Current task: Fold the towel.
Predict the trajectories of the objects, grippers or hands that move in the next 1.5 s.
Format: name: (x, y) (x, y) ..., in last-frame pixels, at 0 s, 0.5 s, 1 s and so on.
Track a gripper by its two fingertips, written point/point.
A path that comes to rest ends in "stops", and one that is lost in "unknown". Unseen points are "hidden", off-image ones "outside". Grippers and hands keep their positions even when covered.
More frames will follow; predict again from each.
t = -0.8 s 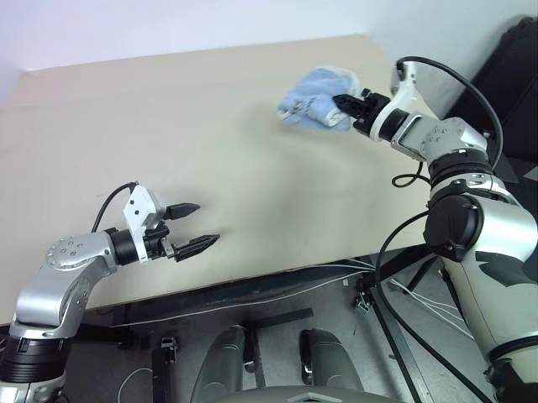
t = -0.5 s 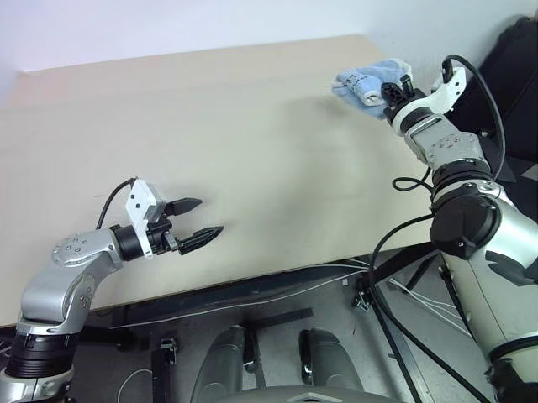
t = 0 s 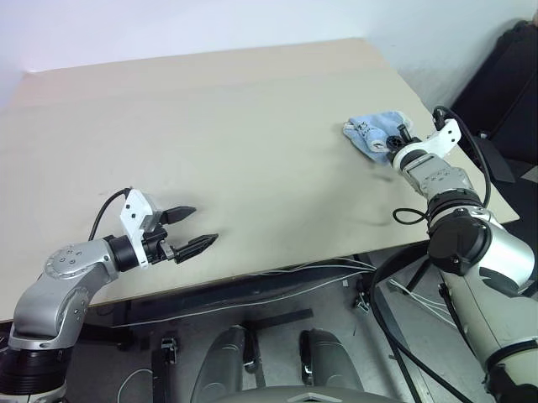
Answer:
left gripper: (197, 209)/(219, 235) (193, 207)/(215, 233) (187, 202)/(211, 227) (184, 193)/(208, 218)
right gripper: (388, 140)/(386, 146) (383, 134)/(382, 151) (396, 126)/(395, 145) (386, 129)/(386, 143)

